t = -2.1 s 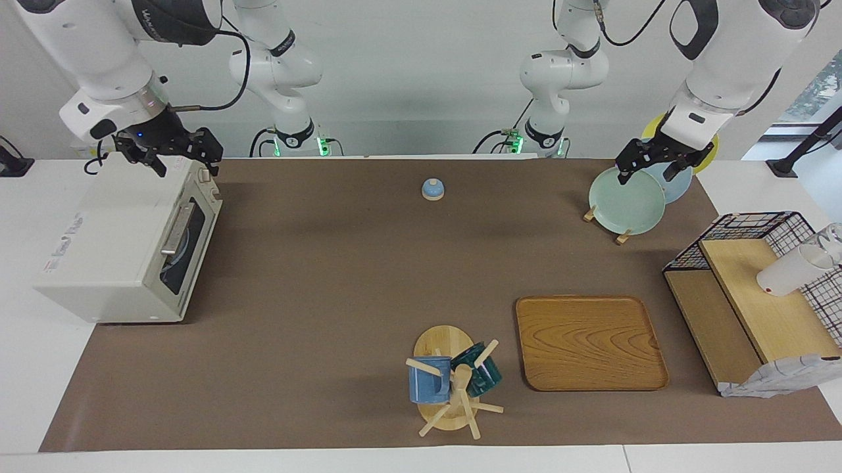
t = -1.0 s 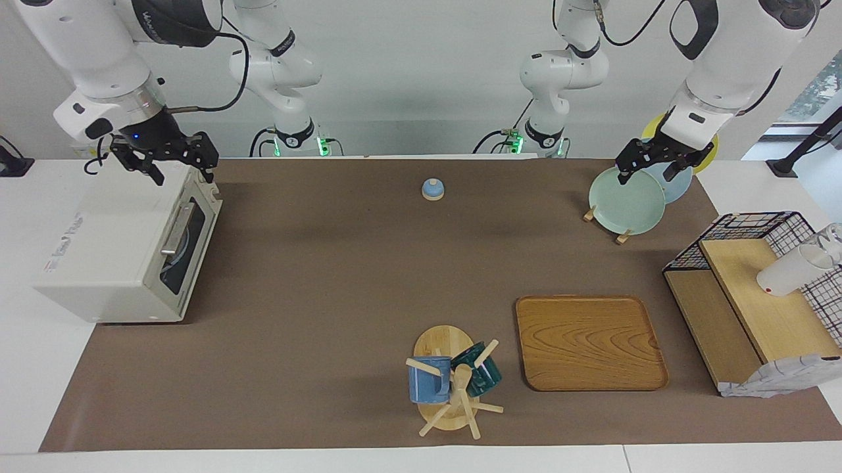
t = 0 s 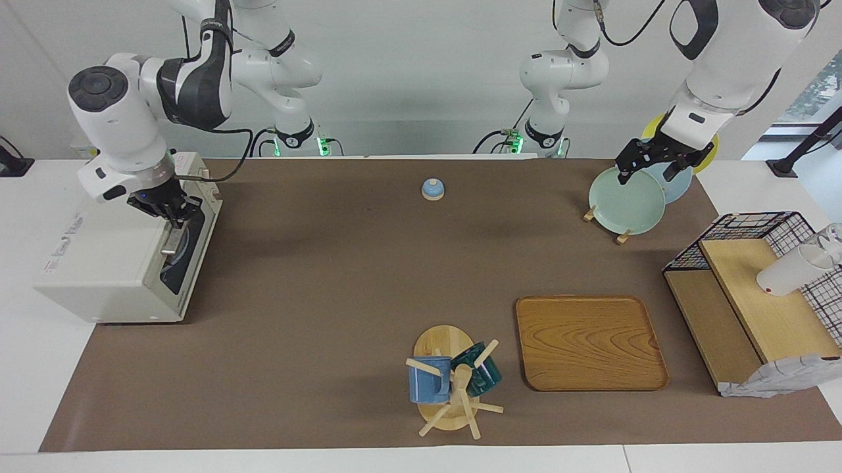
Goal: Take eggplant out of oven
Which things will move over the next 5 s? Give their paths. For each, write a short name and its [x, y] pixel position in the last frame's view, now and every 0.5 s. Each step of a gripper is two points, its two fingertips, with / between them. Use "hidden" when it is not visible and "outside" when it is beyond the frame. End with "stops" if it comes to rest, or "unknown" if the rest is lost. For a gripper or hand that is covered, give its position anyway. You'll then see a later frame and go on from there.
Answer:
oven door: [192, 244] [192, 244] [197, 246] [214, 255] [224, 262] stops
robot's right gripper: [179, 226]/[179, 226] [181, 229]/[181, 229] [204, 235]/[205, 235] [244, 252]/[245, 252] [264, 269]/[264, 269] [267, 272]/[267, 272] [268, 263]/[272, 263] [234, 236]/[254, 238] [219, 237]/[238, 238] [216, 243]/[233, 242] [224, 242]/[224, 242]

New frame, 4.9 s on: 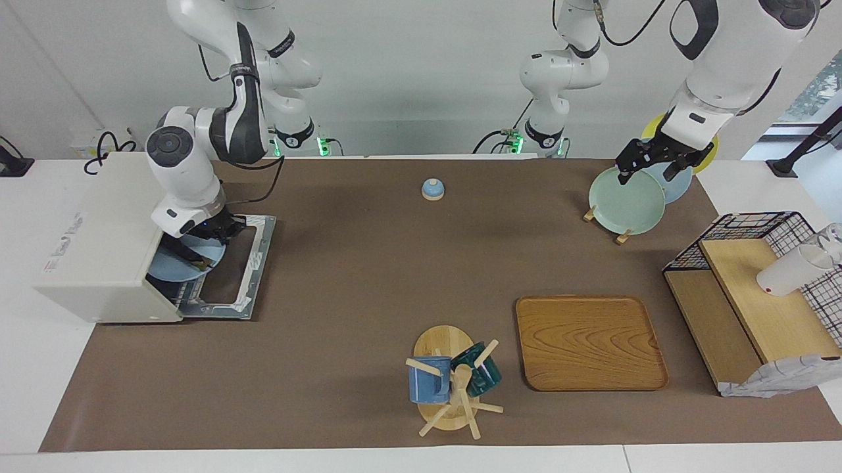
light blue plate: [185, 247] [193, 252] [234, 242] [337, 230] [407, 244] [423, 242] [430, 246] [430, 252] stops
dark purple eggplant: [179, 248] [188, 251] [230, 243] [332, 228] [401, 243] [418, 241] [426, 244] [426, 251] stops
robot's left gripper: [625, 180]/[668, 176] [627, 180]/[669, 176] [634, 181]/[676, 176] [636, 182]/[678, 177] [642, 184]/[683, 178] [642, 184]/[684, 179] [643, 185]/[685, 180] [643, 185]/[685, 180] [636, 190]/[673, 179] [544, 220]/[569, 198] [465, 248]/[478, 219]
robot's right gripper: [223, 243]/[226, 242] [232, 241]/[233, 241] [297, 224]/[297, 224] [385, 221]/[386, 222] [444, 241]/[444, 241] [464, 236]/[465, 236] [466, 248]/[466, 248] [457, 254]/[468, 255] [364, 249]/[369, 250] [301, 244]/[302, 244] [277, 256]/[277, 256]

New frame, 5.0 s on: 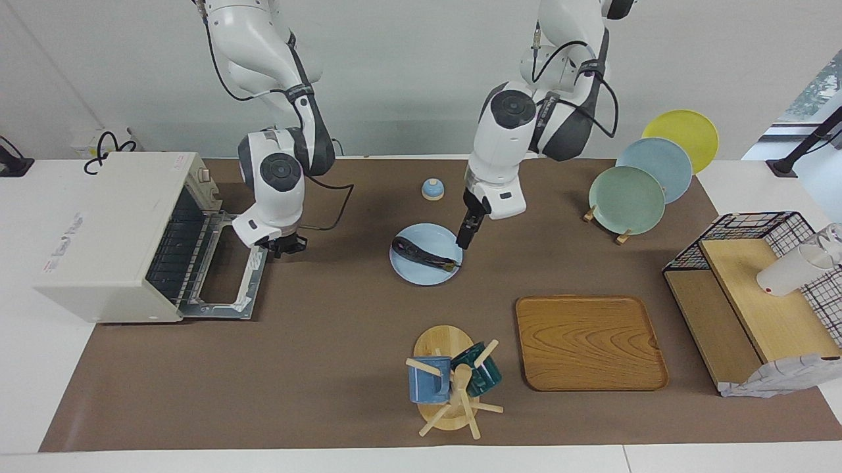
oven door: [229, 265] [229, 265] [229, 265] [228, 264] [214, 255] [196, 245] stops
dark purple eggplant: [424, 255] [424, 255] [424, 255] [426, 251] [450, 253] [511, 262] [577, 293] [605, 330] [602, 352] [597, 351] [591, 349]
robot's left gripper: [465, 248]/[478, 219] [423, 263]/[431, 235] [412, 265]/[419, 237] [409, 260]/[414, 239] [423, 265]/[426, 253] [491, 260]/[500, 250] [562, 278]/[575, 272] [586, 314]/[601, 311] [585, 335]/[600, 334] [582, 335]/[609, 333] [620, 299]/[658, 294]
robot's right gripper: [277, 256]/[277, 256] [270, 262]/[270, 262] [268, 263]/[268, 263] [267, 264]/[268, 264] [247, 247]/[248, 247] [200, 228]/[201, 228] [189, 207]/[189, 207] [182, 175]/[186, 175] [169, 170]/[211, 169] [172, 176]/[220, 176] [164, 176]/[213, 177]

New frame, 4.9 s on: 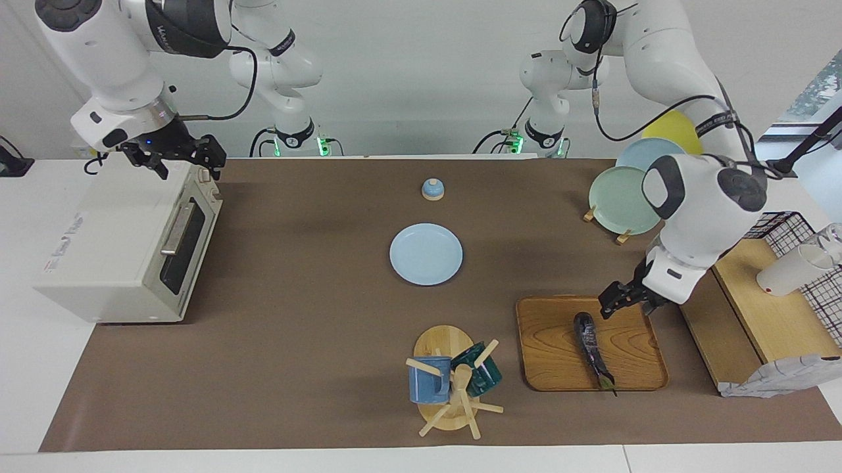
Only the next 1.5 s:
robot's left gripper: [607, 316]/[645, 312] [633, 233]/[674, 228] [622, 192]/[662, 186] [618, 183]/[658, 178]

